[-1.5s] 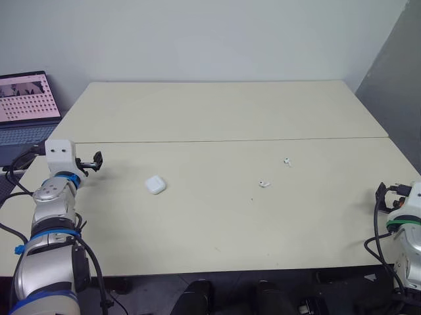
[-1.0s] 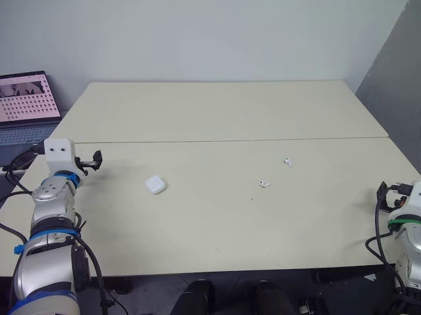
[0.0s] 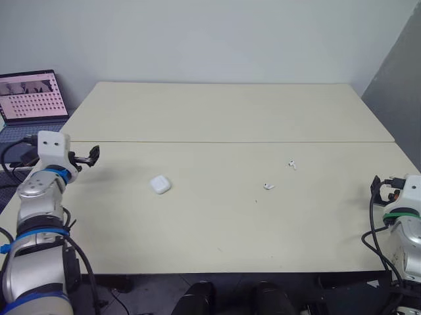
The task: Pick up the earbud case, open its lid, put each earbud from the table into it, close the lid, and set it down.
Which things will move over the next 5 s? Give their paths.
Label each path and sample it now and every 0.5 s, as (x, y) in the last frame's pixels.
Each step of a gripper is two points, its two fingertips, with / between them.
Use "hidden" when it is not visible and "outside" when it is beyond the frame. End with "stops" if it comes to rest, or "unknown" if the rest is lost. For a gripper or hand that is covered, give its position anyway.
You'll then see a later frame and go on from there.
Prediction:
white earbud case: (160, 184) (160, 184) (160, 184) (171, 173) (205, 156) (226, 146) (230, 145) (236, 147) (239, 159) stops
left gripper: (98, 146)/(53, 144) (129, 169)/(100, 159) (161, 192)/(147, 174) (177, 184)/(164, 166) (207, 168)/(203, 146) (224, 158)/(227, 132) (227, 161)/(228, 132) (231, 164)/(230, 133) (234, 168)/(236, 144) (237, 170)/(239, 152) (238, 168)/(240, 156)
right gripper: (376, 175)/(417, 177) (311, 183)/(337, 169) (246, 191)/(257, 162) (236, 183)/(249, 156) (225, 167)/(241, 150) (214, 156)/(231, 145) (217, 153)/(232, 145) (226, 154)/(238, 148) (232, 165)/(240, 156) (235, 171)/(242, 159) (234, 169)/(242, 156)

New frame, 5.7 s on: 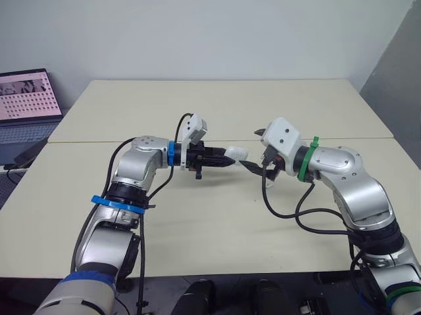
white earbud case: (236, 156) (235, 161) (234, 162) (235, 162) (232, 150) (228, 140) (229, 144) (230, 147) (231, 150) (233, 155) (233, 156)
white earbud: (268, 185) (268, 186) (268, 186) (269, 186) (270, 186) (270, 186) hidden hidden hidden (344, 227) (342, 225)
left gripper: (236, 161)/(232, 152) (235, 167)/(231, 157) (234, 168)/(230, 158) (235, 171)/(231, 160) (233, 159)/(228, 150) (230, 149)/(224, 141) (231, 152)/(225, 144) (232, 156)/(226, 148) (233, 159)/(227, 151) (235, 164)/(229, 156) (235, 165)/(229, 157)
right gripper: (239, 161)/(254, 133) (246, 143)/(265, 118) (239, 163)/(255, 139) (242, 148)/(261, 128) (251, 169)/(267, 151) (258, 191)/(269, 176) (286, 203)/(291, 194) (317, 217)/(320, 211) (336, 228)/(339, 220) (344, 235)/(347, 222) (339, 233)/(343, 219)

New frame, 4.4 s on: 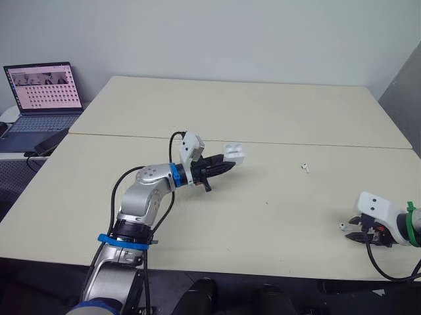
white earbud case: (234, 154) (233, 156) (233, 157) (233, 158) (234, 154) (242, 131) (242, 115) (243, 111) stops
white earbud: (345, 227) (342, 225) (340, 224) (339, 223) hidden (249, 92) hidden hidden hidden hidden hidden
left gripper: (236, 163)/(230, 156) (235, 165)/(229, 157) (235, 166)/(229, 158) (235, 166)/(229, 158) (237, 162)/(230, 155) (246, 141)/(238, 133) (248, 124)/(240, 118) (249, 120)/(240, 114) stops
right gripper: (345, 236)/(348, 222) (340, 233)/(344, 220) (335, 231)/(340, 218) (333, 229)/(337, 218) (319, 207)/(322, 202) (254, 112)/(261, 109) (242, 91)/(248, 90) (240, 93)/(245, 93) (236, 96)/(242, 96) (235, 99)/(242, 98) (247, 100)/(258, 100)

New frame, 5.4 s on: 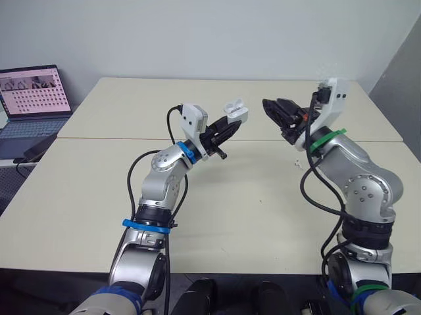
white earbud case: (236, 112) (223, 121) (220, 121) (219, 122) (220, 122) (220, 124) stops
white earbud: hidden hidden (321, 167) (322, 166) (324, 165) (337, 195) (346, 215) hidden (333, 207) (332, 208) (329, 207)
left gripper: (241, 121)/(232, 115) (228, 129)/(219, 123) (225, 129)/(216, 124) (225, 130)/(216, 125) (226, 130)/(216, 125) (225, 132)/(216, 127) stops
right gripper: (262, 100)/(277, 99) (299, 142)/(312, 139) (318, 160)/(328, 159) (315, 169)/(326, 162) (316, 171)/(327, 163) (334, 201)/(339, 193) (344, 217)/(345, 210) (340, 209)/(343, 203) (329, 208)/(341, 202) (331, 187)/(349, 181) (337, 205)/(345, 189)

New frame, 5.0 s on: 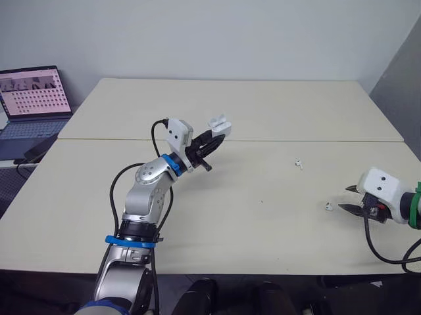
right gripper: (337, 205)/(345, 189) (341, 204)/(343, 202) (333, 212)/(335, 209) (330, 210)/(332, 208) (328, 209)/(330, 207) (327, 210)/(329, 208) (327, 212)/(329, 210) (323, 207)/(325, 204) (324, 202)/(327, 200) (325, 203)/(326, 195) (325, 205)/(324, 189)

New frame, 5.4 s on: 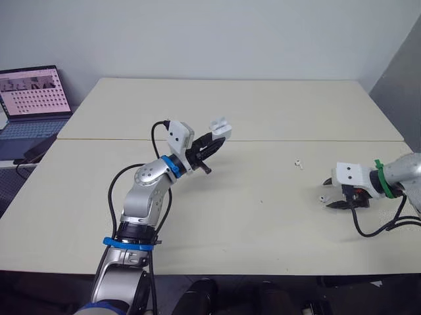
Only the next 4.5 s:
white earbud case: (221, 129) (220, 130) (218, 131) (221, 131) (229, 127) (237, 124) (239, 121) (240, 118) stops
white earbud: (324, 199) (323, 199) (323, 198) (312, 181) (284, 139) (260, 106) (252, 109) (244, 112) (238, 115) (238, 118)
left gripper: (226, 137)/(217, 132) (224, 138)/(216, 133) (223, 139)/(214, 134) (225, 139)/(217, 133) (234, 136)/(225, 130) (242, 133)/(233, 127) (244, 130)/(235, 124) (247, 127)/(238, 122) stops
right gripper: (326, 206)/(322, 184) (324, 205)/(321, 187) (323, 204)/(319, 190) (311, 184)/(308, 174) (283, 137)/(283, 131) (259, 100)/(261, 97) (251, 104)/(253, 101) (243, 107)/(246, 104) (237, 111)/(240, 108) (236, 115)/(241, 112)

